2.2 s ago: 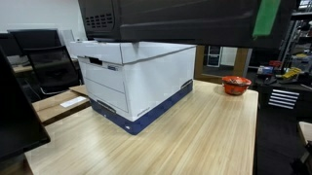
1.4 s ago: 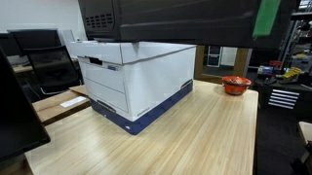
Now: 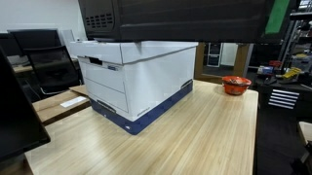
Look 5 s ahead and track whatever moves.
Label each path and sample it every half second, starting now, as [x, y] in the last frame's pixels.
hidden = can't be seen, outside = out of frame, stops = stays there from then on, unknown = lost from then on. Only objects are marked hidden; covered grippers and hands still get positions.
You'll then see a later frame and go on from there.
black microwave door with green tape: [205, 20] [192, 20] [180, 19] [169, 19] [164, 18] [160, 18] stops

